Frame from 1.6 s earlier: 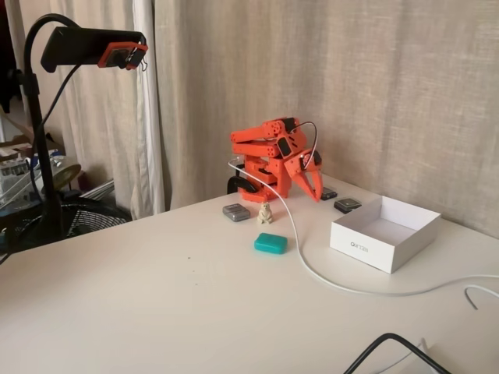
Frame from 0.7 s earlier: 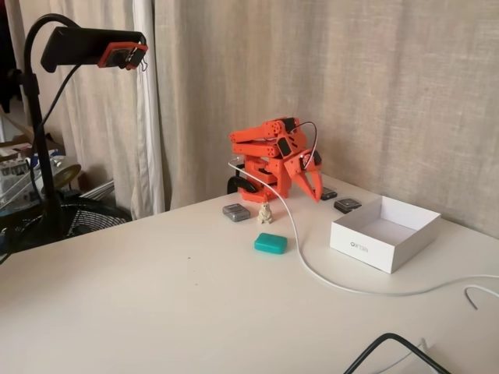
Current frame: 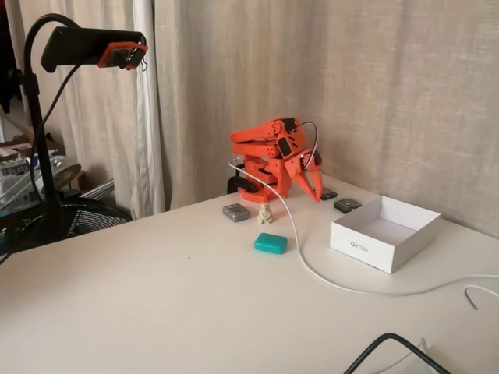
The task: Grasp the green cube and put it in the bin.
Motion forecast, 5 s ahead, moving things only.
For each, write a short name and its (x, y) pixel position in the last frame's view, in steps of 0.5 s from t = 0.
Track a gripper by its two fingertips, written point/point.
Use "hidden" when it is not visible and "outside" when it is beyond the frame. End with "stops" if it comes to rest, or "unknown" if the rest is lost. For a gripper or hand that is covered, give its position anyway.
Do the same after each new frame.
gripper: (318, 201)/(318, 200) (351, 159)/(355, 156) (347, 151)/(368, 130) (282, 211)/(282, 227) (264, 225)/(256, 244) (271, 228)/(265, 248) (277, 233)/(273, 256) (272, 238)/(267, 261) (272, 237)/(269, 251) (272, 237)/(270, 250) (276, 246)/(274, 257)

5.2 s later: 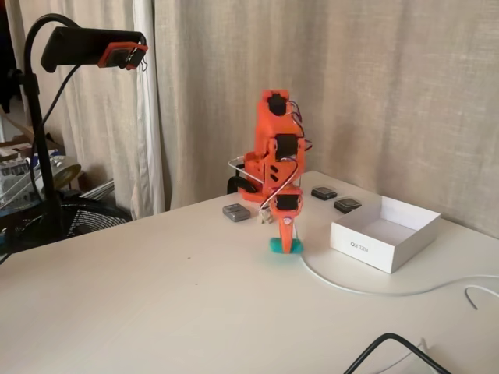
teal green block: (286, 245) (366, 200) (369, 202) (373, 211) (373, 218) (371, 225) (370, 231) (369, 236) stops
gripper: (285, 247)/(286, 255) (359, 209)/(375, 206) (356, 196)/(376, 196) (365, 215)/(385, 214) (366, 221)/(385, 221) (357, 230)/(376, 233) (359, 226)/(392, 229) (373, 160)/(398, 135) (343, 162)/(361, 135) (328, 188)/(345, 172) (317, 194)/(317, 194)

